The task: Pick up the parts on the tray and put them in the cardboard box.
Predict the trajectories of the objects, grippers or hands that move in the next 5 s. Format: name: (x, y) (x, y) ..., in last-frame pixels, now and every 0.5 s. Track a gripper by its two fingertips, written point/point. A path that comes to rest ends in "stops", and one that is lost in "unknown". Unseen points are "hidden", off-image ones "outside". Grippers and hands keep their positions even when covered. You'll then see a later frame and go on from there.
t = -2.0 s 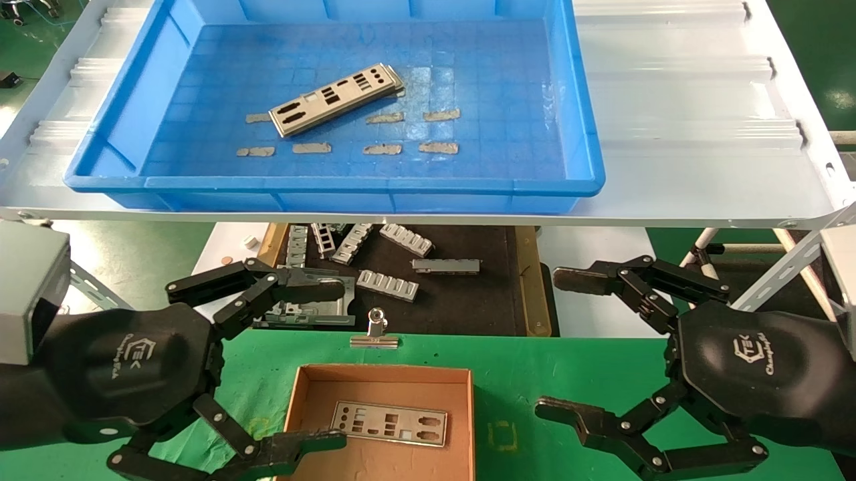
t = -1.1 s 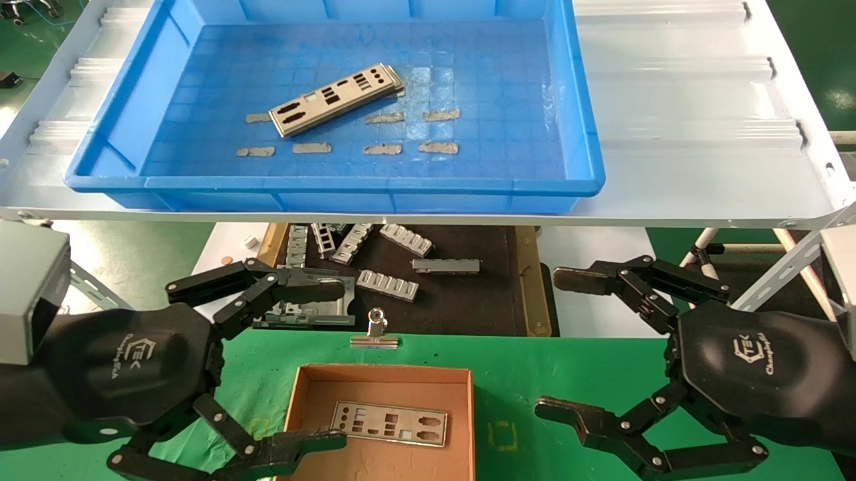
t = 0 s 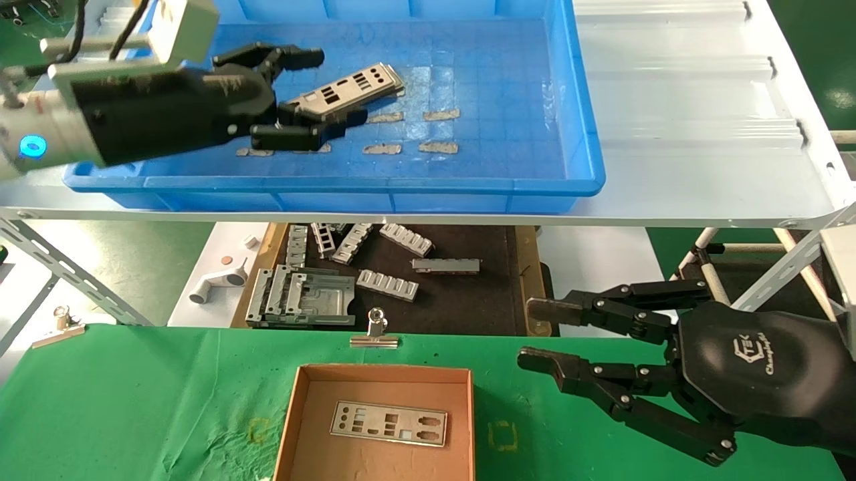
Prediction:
metal I/O shield plate: (334, 98) (334, 98) (334, 98) (335, 94) (333, 87) (326, 84) (322, 84) (320, 87) (319, 86) (317, 80) (316, 70)
stack of metal I/O shield plates: (337, 102) (337, 102) (337, 102) (338, 98) (335, 91) (328, 88) stops
left gripper: (324, 57)/(366, 116) (320, 60)/(364, 112) (316, 62)/(361, 108) (317, 64)/(359, 102) (324, 66)/(356, 93) (327, 64)/(353, 85) (324, 62)/(353, 86) (319, 59)/(354, 87) (319, 58)/(351, 82) (322, 56)/(346, 74) (322, 45)/(346, 62)
right gripper: (527, 309)/(519, 357) (525, 316)/(520, 349) (524, 323)/(521, 341) stops

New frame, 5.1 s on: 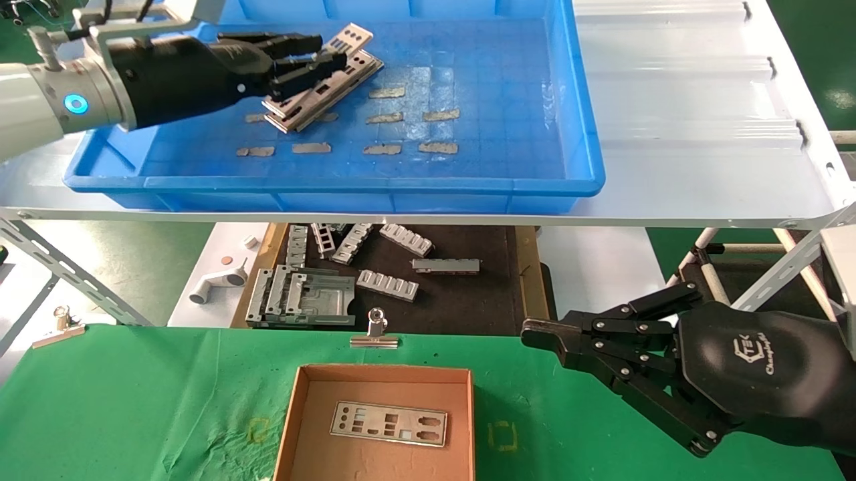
metal I/O shield plate: (316, 68) (322, 74) (328, 96) (333, 207) (341, 381) (366, 432) (379, 429) (387, 421) stops
left gripper: (322, 43)/(346, 60) (332, 41)/(352, 71) (343, 58)/(356, 101) (358, 172)/(360, 231) (372, 351)/(372, 407) (396, 411)/(393, 453) (404, 411)/(402, 449) (410, 404)/(407, 440) (408, 396)/(406, 442) (406, 385)/(403, 456) (401, 364)/(399, 456)

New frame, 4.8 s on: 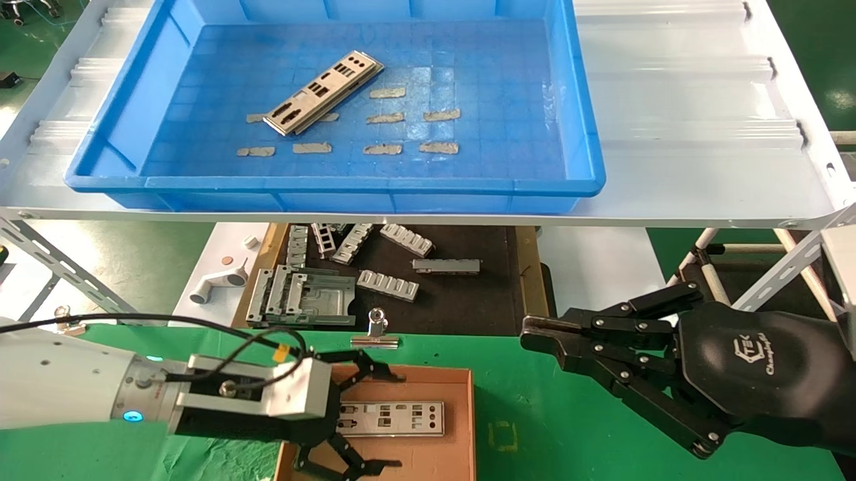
left gripper: (405, 378)/(401, 464) (394, 343)/(395, 446) (383, 308)/(389, 428) (364, 288)/(371, 425) (345, 290)/(347, 440) stops
right gripper: (523, 325)/(520, 339) (534, 308)/(525, 364) (545, 291)/(531, 389) (552, 280)/(535, 405) stops

